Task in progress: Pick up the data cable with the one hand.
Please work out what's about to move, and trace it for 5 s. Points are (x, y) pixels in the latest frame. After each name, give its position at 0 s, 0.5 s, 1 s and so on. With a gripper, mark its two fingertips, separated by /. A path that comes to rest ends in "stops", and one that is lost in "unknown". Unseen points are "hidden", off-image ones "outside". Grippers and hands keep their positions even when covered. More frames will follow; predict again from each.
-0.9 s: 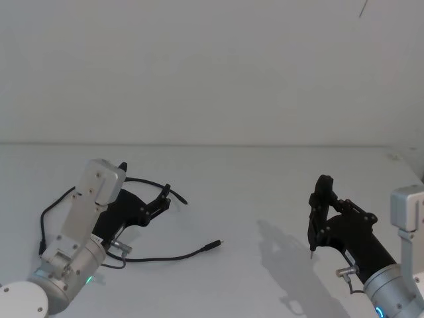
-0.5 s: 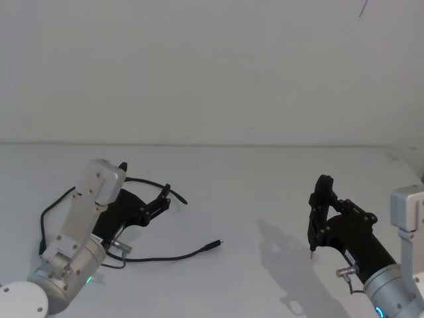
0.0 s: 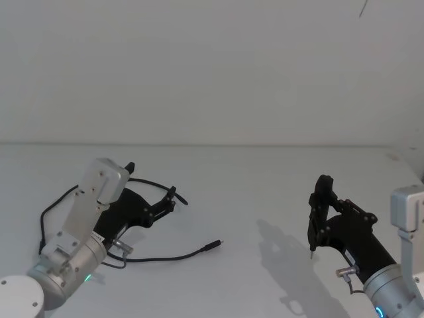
robot's left gripper: (135, 162)/(175, 187) (152, 175)/(186, 206) (160, 206)/(185, 242) (144, 245)/(158, 285) (127, 243)/(140, 283) (132, 239)/(143, 278) (145, 244)/(155, 281) (149, 241)/(162, 277) (152, 235)/(166, 270) (156, 237)/(168, 266) (161, 250)/(166, 264)

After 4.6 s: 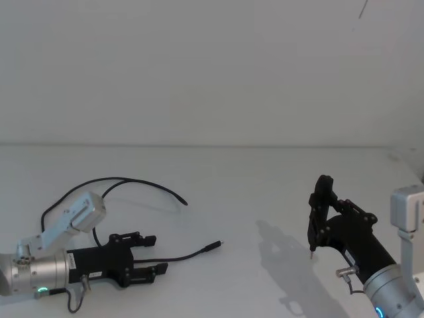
black data cable: (126, 212) (129, 210) (131, 208) (134, 205) (141, 202) (144, 201) (146, 201) stops
dark electric screwdriver: (319, 211) (319, 211) (319, 211) (319, 211) (319, 211) (319, 189) (319, 160) (314, 142) (302, 141) (297, 149) (298, 155)
robot's left gripper: (157, 239)/(168, 266) (162, 254)/(166, 264) (169, 259)/(170, 262) (183, 233)/(184, 236) (192, 224)/(192, 227) (198, 227)/(199, 230) stops
robot's right gripper: (314, 197)/(327, 194) (314, 197)/(327, 194) (314, 197)/(327, 194) (314, 197)/(327, 194) (314, 197)/(327, 194) (315, 180)/(328, 177) (319, 142)/(331, 142) (316, 124)/(328, 125) (304, 123)/(316, 124) (298, 130)/(310, 131) (301, 138)/(312, 138)

